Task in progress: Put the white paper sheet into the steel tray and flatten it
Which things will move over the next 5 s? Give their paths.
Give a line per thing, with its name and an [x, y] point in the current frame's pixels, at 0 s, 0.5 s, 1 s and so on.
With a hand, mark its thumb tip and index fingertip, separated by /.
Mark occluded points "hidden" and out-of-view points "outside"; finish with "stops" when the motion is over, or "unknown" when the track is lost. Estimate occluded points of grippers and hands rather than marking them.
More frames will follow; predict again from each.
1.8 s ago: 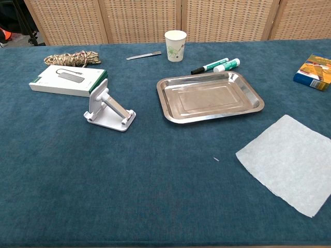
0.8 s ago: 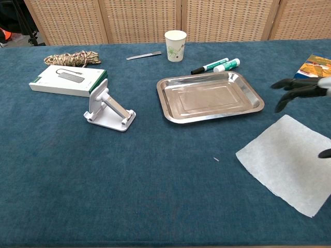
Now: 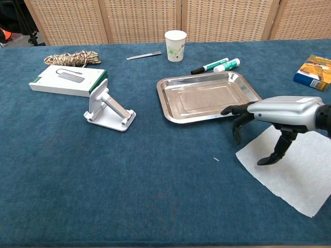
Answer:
white paper sheet: [295, 162] [295, 163] [272, 145] [221, 105] [205, 97] stops
five-fingered robot hand: [258, 163]/[238, 144] [252, 154]/[255, 149] [236, 118]/[241, 112] [192, 78]/[197, 72] [173, 83]/[174, 78] [173, 89]/[173, 84] [177, 83]/[156, 54] [182, 71]/[172, 58] [196, 67]/[195, 66] [237, 88]/[235, 87] [234, 94]/[233, 92]

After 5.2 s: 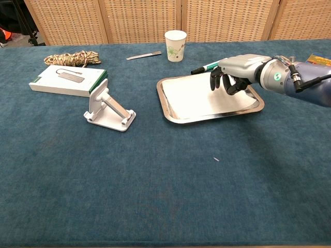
white paper sheet: [206, 95] [209, 94] [216, 95] [216, 95] [216, 95] [216, 95] [215, 95] [214, 95] [211, 96] [209, 95] [206, 96]
five-fingered robot hand: [230, 94]/[229, 92] [238, 96]/[237, 95] [246, 100]/[245, 98] [242, 97]/[241, 95] [229, 97]/[228, 95] [218, 101]/[217, 99] [220, 118]/[220, 115] [218, 117]/[217, 115] [215, 119]/[214, 117] [212, 117]/[212, 115] [208, 118]/[207, 116]

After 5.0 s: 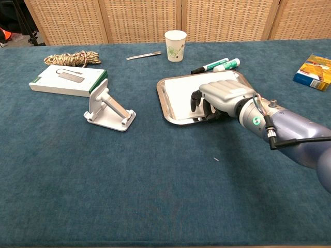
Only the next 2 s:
five-fingered robot hand: [208, 118]/[207, 116] [203, 112]/[202, 109] [212, 97]/[206, 82] [257, 90]/[236, 34] outside

